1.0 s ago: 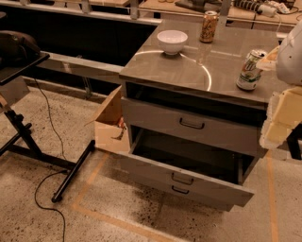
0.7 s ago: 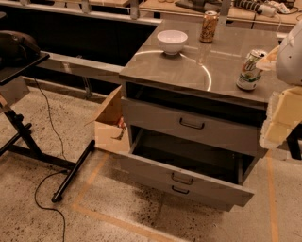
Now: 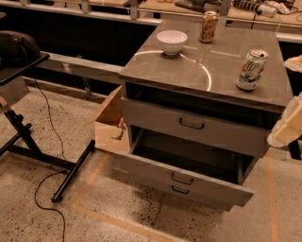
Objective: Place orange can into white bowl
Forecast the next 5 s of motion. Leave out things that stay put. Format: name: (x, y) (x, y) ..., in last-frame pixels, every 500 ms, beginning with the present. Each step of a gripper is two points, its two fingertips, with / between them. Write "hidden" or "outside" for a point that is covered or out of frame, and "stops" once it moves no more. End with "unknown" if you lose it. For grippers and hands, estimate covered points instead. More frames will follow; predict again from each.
robot gripper with yellow fingers: (272, 141)/(286, 64) (263, 121)/(298, 50) (260, 114)/(300, 43) (257, 103)/(299, 40) (250, 74)/(294, 31) (235, 56)/(277, 23) (218, 44)/(259, 17) (218, 45)/(259, 17) (213, 43)/(252, 18) (202, 38)/(239, 18) (198, 33)/(234, 19)

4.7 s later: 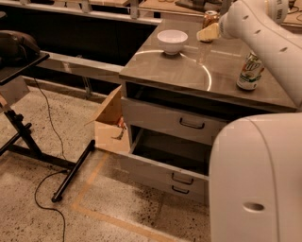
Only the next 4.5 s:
robot gripper with yellow fingers: (199, 36)/(235, 18) (198, 32)/(234, 19) (195, 32)/(233, 23) (192, 35)/(230, 27) (189, 37)/(229, 32) (186, 38)/(229, 34) (186, 37)/(229, 33) (186, 34)/(230, 31) (186, 30)/(231, 28) (185, 25)/(230, 25)

